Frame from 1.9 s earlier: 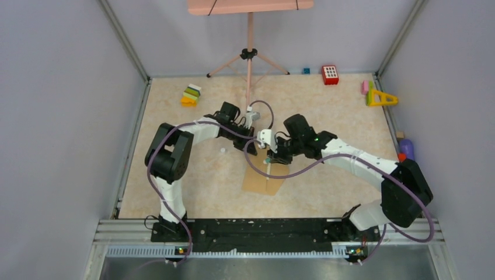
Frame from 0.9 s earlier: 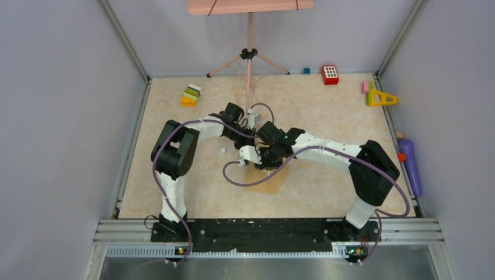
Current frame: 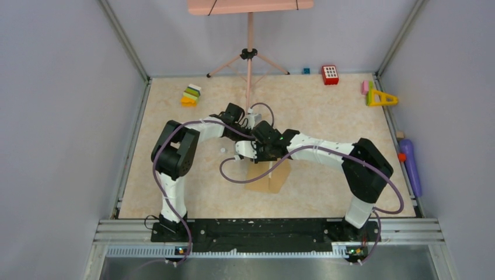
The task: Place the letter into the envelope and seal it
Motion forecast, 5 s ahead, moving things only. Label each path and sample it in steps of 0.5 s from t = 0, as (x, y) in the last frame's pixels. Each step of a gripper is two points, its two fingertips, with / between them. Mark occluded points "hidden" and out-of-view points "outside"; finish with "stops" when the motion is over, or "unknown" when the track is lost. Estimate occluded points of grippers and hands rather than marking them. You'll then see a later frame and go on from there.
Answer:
robot's right gripper: (265, 156)/(265, 152) (267, 159)/(266, 156) (267, 165)/(266, 161) (265, 170)/(264, 166) (264, 172)/(263, 168) (268, 163)/(267, 160) (269, 158)/(268, 154) (268, 160)/(267, 157) (267, 164)/(266, 160) (264, 168)/(262, 164) (260, 171)/(258, 168)

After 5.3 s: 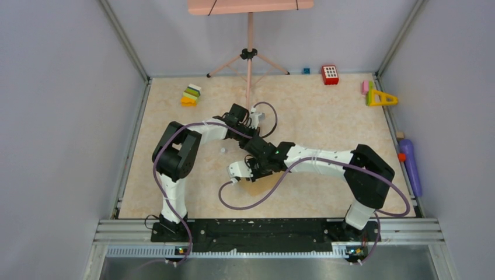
robot's right gripper: (257, 173)/(256, 169) (253, 172)/(252, 168) (254, 169)/(253, 165) (258, 166)/(257, 162) (263, 164)/(263, 160) (268, 162)/(267, 158) (271, 160)/(270, 157) (268, 163)/(267, 159) (262, 165)/(261, 161) (256, 169)/(255, 165) (254, 172)/(253, 169)

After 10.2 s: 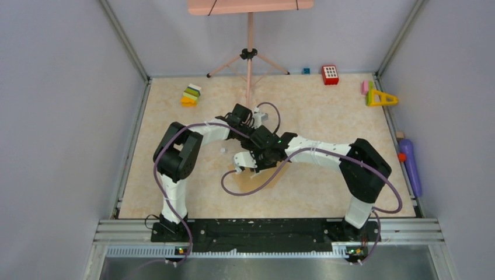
green and white glue stick: hidden (263, 166) (267, 165) (272, 160) (277, 154) (274, 153) (277, 157) (278, 156) (277, 155) (277, 155) (268, 148)
robot's left gripper: (263, 154)/(263, 154) (263, 154)/(263, 154) (263, 154)/(263, 154) (263, 154)/(263, 154) (256, 145)/(267, 151) (258, 119)/(262, 133) (262, 131)/(262, 145) (274, 149)/(273, 163) (276, 153)/(276, 159) (275, 155)/(275, 158) (271, 152)/(272, 154)
robot's right gripper: (263, 166)/(262, 162) (274, 163)/(273, 159) (278, 162)/(277, 159) (281, 157)/(280, 153) (282, 152)/(282, 148) (276, 153)/(274, 149) (283, 160)/(283, 156) (279, 158)/(278, 154) (277, 158)/(276, 154) (277, 157)/(276, 153) (279, 164)/(277, 140)

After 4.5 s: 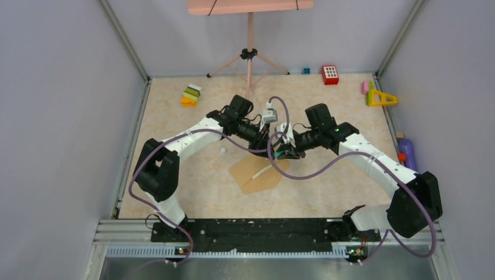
green and white glue stick: (277, 155) (267, 147) (242, 143) (237, 141) (246, 136) (245, 134) (247, 135) (248, 141) (248, 146) (256, 144) (253, 145)
robot's left gripper: (275, 155)/(275, 158) (270, 151)/(271, 153) (233, 144)/(235, 146) (232, 140)/(234, 143) (241, 137)/(242, 140) (238, 135)/(242, 141) (236, 131)/(244, 143) (236, 133)/(244, 146) (233, 144)/(241, 158) (241, 135)/(250, 151) (250, 137)/(257, 151)
robot's right gripper: (277, 157)/(276, 153) (280, 164)/(278, 139) (283, 163)/(284, 137) (283, 163)/(283, 137) (283, 162)/(284, 136) (283, 162)/(284, 136) (286, 166)/(285, 141) (280, 185)/(273, 162) (277, 184)/(270, 162) (278, 176)/(274, 153) (283, 167)/(283, 144)

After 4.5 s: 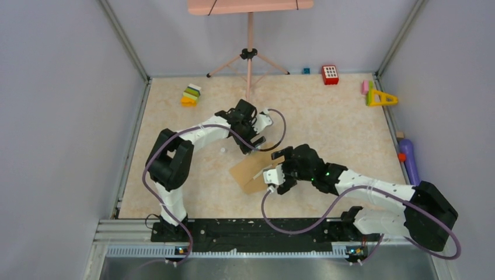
green and white glue stick: (256, 144) (253, 145) (251, 147) (247, 147) (242, 141) (237, 136) (239, 135) (240, 135) (240, 135) (240, 135) hidden
robot's left gripper: (241, 135)/(250, 151) (250, 137)/(257, 151) (251, 144)/(255, 151) (251, 145)/(253, 148) (239, 139)/(242, 141) (237, 131)/(240, 133) (236, 130)/(243, 133) (234, 123)/(251, 131) (229, 128)/(245, 139) (231, 135)/(245, 146) (239, 141)/(251, 153)
robot's right gripper: (278, 175)/(274, 153) (283, 167)/(283, 144) (283, 167)/(284, 144) (283, 167)/(283, 144) (282, 164)/(283, 141) (282, 164)/(283, 141) (282, 164)/(283, 141) (282, 164)/(282, 141) (282, 181)/(275, 161) (281, 189)/(270, 170) (274, 186)/(265, 170)

